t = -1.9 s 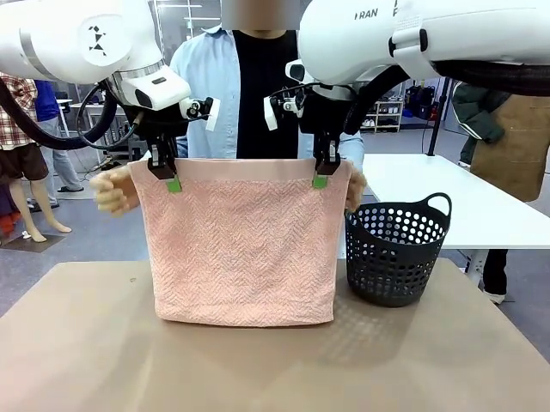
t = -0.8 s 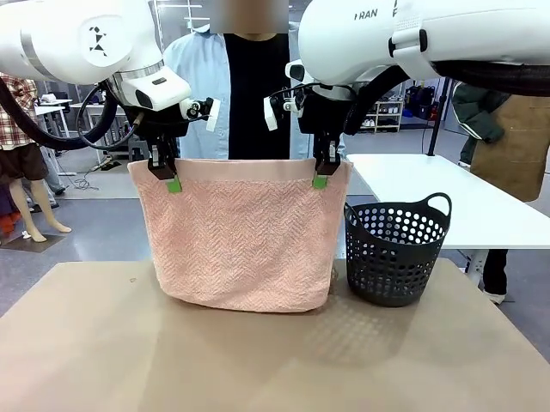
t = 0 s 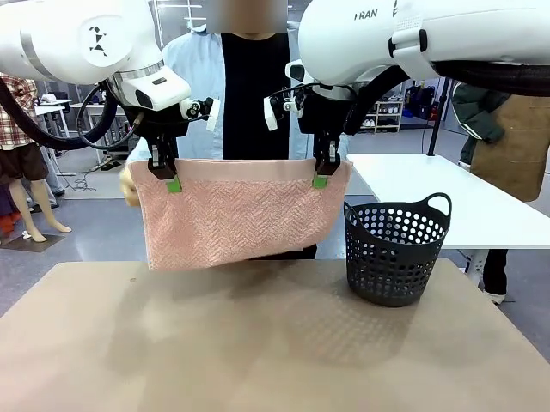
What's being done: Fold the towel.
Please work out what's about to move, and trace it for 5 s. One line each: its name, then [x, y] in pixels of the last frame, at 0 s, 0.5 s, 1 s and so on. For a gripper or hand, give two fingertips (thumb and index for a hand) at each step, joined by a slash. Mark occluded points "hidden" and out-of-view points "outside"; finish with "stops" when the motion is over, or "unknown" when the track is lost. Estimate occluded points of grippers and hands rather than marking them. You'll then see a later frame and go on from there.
pink towel: [238, 210] [241, 205] [242, 206] [242, 208] [242, 208] [243, 208] [244, 205] [244, 203] [244, 196] [236, 259] [226, 308]
hand on the left: [133, 167]/[136, 185] [131, 153]/[134, 168] [133, 152]/[133, 166] [136, 157]/[142, 174] [140, 157]/[150, 174] [141, 155]/[152, 173] [137, 156]/[152, 173] [139, 156]/[153, 173] [138, 150]/[153, 170] [153, 235]/[143, 254] [162, 299]/[134, 314]
hand on the right: [330, 182]/[332, 203] [339, 160]/[342, 173] [345, 157]/[349, 169] [345, 162]/[341, 175] [343, 163]/[333, 177] [343, 162]/[333, 177] [344, 160]/[334, 175] [346, 160]/[335, 175] [345, 158]/[335, 174] [325, 235]/[329, 253] [303, 294]/[320, 312]
robot's left gripper: [177, 190]/[177, 188] [177, 190]/[177, 188] [177, 190]/[177, 188] [177, 190]/[177, 188] [177, 190]/[177, 188] [177, 189]/[177, 188] [171, 196]/[179, 171] [167, 179]/[174, 153] [138, 121]/[133, 96] [75, 145]/[61, 132] [16, 180]/outside
robot's right gripper: [317, 185]/[317, 187] [317, 185]/[317, 187] [317, 185]/[317, 187] [317, 185]/[317, 187] [317, 186]/[317, 187] [317, 185]/[317, 187] [316, 173]/[319, 191] [316, 155]/[319, 175] [353, 88]/[350, 111] [434, 116]/[424, 137] [516, 149]/[495, 161]

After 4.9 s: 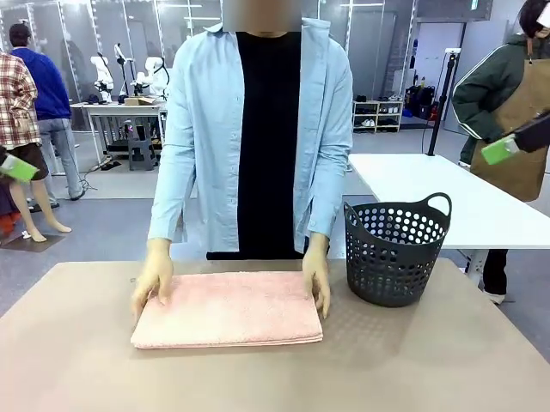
pink towel: [229, 310] [212, 303] [242, 308] [244, 309] [244, 315] [246, 326] stops
black perforated basket: [395, 252] [395, 252] [395, 252] [395, 252] [395, 252] [395, 252] [396, 253] [404, 228] [423, 175] [427, 161] [425, 161]
hand on the left: [164, 303]/[136, 321] [153, 282]/[129, 288] [272, 275]/[259, 298] [276, 268]/[270, 300] [221, 252]/[219, 267] [172, 255]/[166, 264] [180, 263]/[170, 272] [227, 263]/[218, 271] [307, 250]/[300, 257] [354, 240]/[344, 247] [357, 239]/[346, 245]
hand on the right: [309, 296]/[325, 317] [279, 287]/[298, 295] [275, 288]/[288, 302] [281, 288]/[288, 301] [273, 292]/[288, 305] [292, 284]/[302, 295] [334, 241]/[330, 249] [369, 195]/[360, 204] [390, 157]/[389, 166] [405, 142]/[402, 158] [393, 149]/[391, 165]
robot's left gripper: [29, 177]/[6, 168] outside outside outside outside outside outside outside [21, 189]/outside [97, 222]/[78, 240] [159, 253]/[142, 275]
robot's right gripper: [506, 144]/[486, 157] [521, 161]/[499, 171] stops

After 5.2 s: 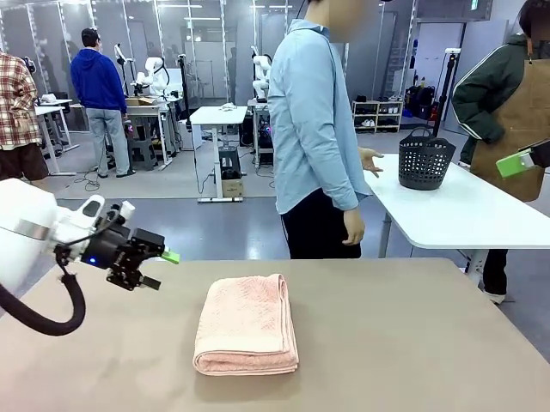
pink towel: [246, 326] [246, 326] [246, 326] [246, 326] [246, 326] [247, 326] [247, 324] [235, 326] [178, 334] [121, 341] [62, 337]
hand on the left: [360, 238]/[349, 245] [348, 241]/[337, 247] [324, 245]/[315, 251] [285, 251]/[279, 255] [248, 256]/[241, 260] [226, 255]/[219, 261] [255, 243]/[249, 247] [304, 230]/[296, 234] [300, 233]/[292, 238] [298, 236]/[289, 240] [303, 238]/[293, 241]
hand on the right: [383, 156]/[382, 170] [398, 165]/[395, 182] [404, 179]/[400, 194] [371, 204]/[369, 212] [321, 220]/[321, 226] [308, 215]/[309, 221] [316, 205]/[317, 211] [309, 193]/[308, 198] outside outside outside
robot's left gripper: [177, 261]/[159, 284] [197, 280]/[179, 303] [211, 292]/[193, 318] [220, 296]/[204, 321] [223, 307]/[212, 324] [221, 313]/[218, 318] [220, 313]/[218, 316] [220, 313]/[217, 316] [172, 319]/[169, 322] [95, 325]/[93, 328] [35, 320]/[33, 323]

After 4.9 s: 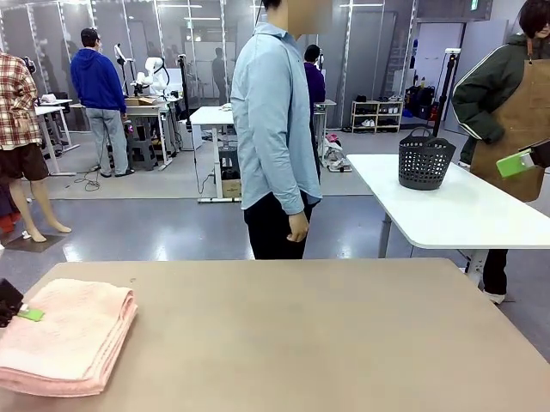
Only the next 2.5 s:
robot's left gripper: [42, 322]/[40, 325] [32, 314]/[23, 328] [31, 303]/[17, 321] [23, 297]/[4, 315] stops

